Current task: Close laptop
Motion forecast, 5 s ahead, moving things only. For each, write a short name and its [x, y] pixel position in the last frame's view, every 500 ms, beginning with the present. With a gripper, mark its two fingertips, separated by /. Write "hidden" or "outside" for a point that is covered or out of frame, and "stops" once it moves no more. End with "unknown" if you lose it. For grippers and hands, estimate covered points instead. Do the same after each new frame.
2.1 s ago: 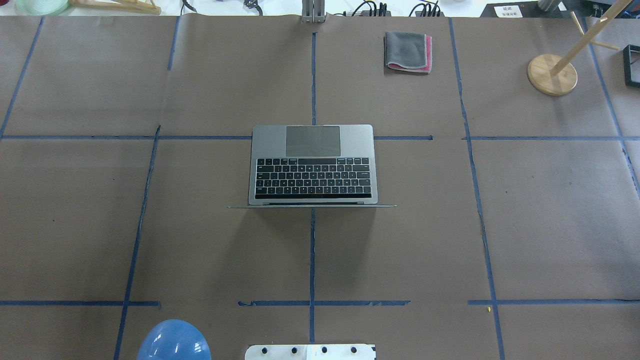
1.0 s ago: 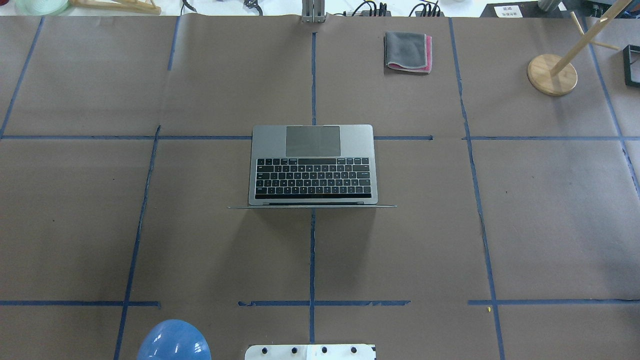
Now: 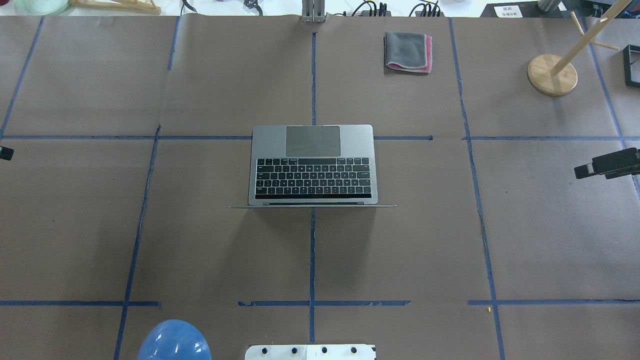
robot's left gripper: outside/[14, 157] [55, 184]/[83, 186] [127, 230]/[156, 230] [177, 253]/[206, 251] [224, 246]/[229, 246] [244, 235]/[244, 235] [248, 232]/[249, 232] [248, 232]/[249, 232] [247, 229]/[248, 229] [246, 214]/[246, 214] [242, 196]/[242, 196]
robot's right gripper: [569, 175]/[595, 175] [492, 214]/[517, 216] [444, 263]/[471, 263] [405, 273]/[423, 274] [386, 261]/[387, 261] [380, 257]/[380, 257] [376, 235]/[376, 235] [371, 217]/[371, 217] [373, 211]/[373, 211] [376, 202]/[377, 203] [380, 194]/[380, 194]

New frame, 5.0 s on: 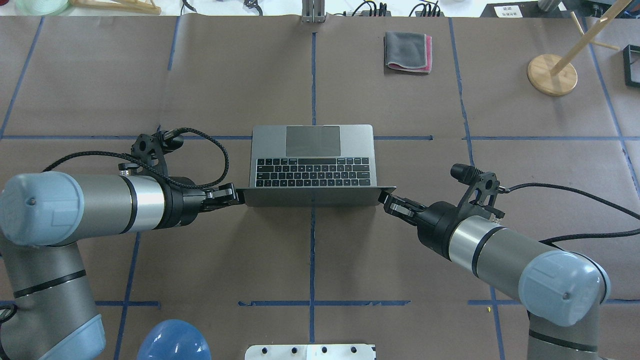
robot's left gripper: [242, 198]/[242, 198] [246, 180]/[247, 180] [249, 164]/[249, 164] [251, 154]/[251, 154] [253, 147]/[254, 146] [258, 148]/[258, 148] [249, 153]/[263, 149] [224, 156]/[259, 148] [181, 154]/[220, 151] [86, 149]/[130, 157] outside
robot's right gripper: [380, 195]/[380, 195] [373, 181]/[373, 181] [374, 164]/[374, 164] [370, 148]/[370, 148] [362, 136]/[363, 136] [361, 143]/[362, 143] [360, 149]/[370, 153] [367, 146]/[384, 151] [393, 144]/[422, 147] [477, 145]/[515, 139] [613, 151]/outside

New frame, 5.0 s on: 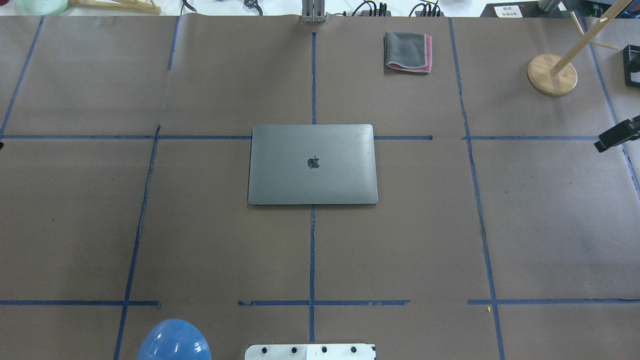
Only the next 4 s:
robot's right gripper: [600, 149]/[638, 136] outside outside stops

